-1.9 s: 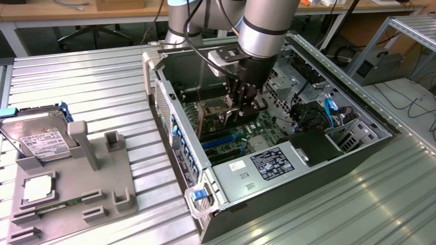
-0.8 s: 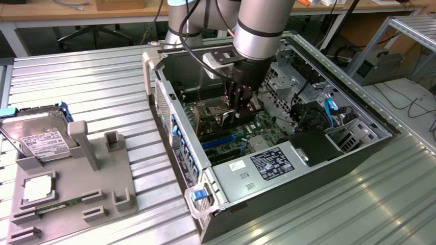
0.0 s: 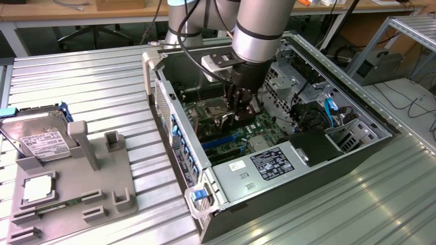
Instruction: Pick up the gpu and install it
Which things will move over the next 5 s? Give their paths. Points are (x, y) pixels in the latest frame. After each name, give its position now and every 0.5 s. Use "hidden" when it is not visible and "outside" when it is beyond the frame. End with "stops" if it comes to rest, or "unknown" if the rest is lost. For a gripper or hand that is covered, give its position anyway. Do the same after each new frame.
black graphics card: (226, 120) (223, 122) (220, 125) stops

